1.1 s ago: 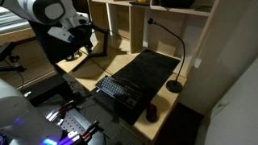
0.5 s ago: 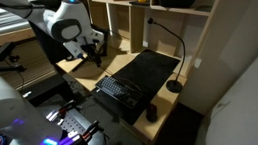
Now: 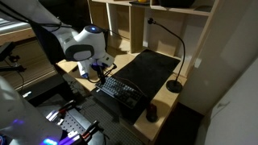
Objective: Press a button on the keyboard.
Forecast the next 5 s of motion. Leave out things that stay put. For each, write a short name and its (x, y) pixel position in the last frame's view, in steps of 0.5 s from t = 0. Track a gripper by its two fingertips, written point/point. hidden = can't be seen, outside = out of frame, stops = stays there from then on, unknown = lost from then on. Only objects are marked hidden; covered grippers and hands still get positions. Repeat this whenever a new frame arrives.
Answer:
black two-finger robot gripper: (102, 84)/(104, 82) (109, 77)/(111, 75) (115, 70)/(118, 68) (118, 66)/(121, 63) (115, 66)/(119, 63) (112, 66)/(116, 64) (110, 67)/(115, 64) (104, 88)/(108, 86) (90, 93)/(94, 94) (93, 95)/(97, 95) (96, 97)/(100, 96)

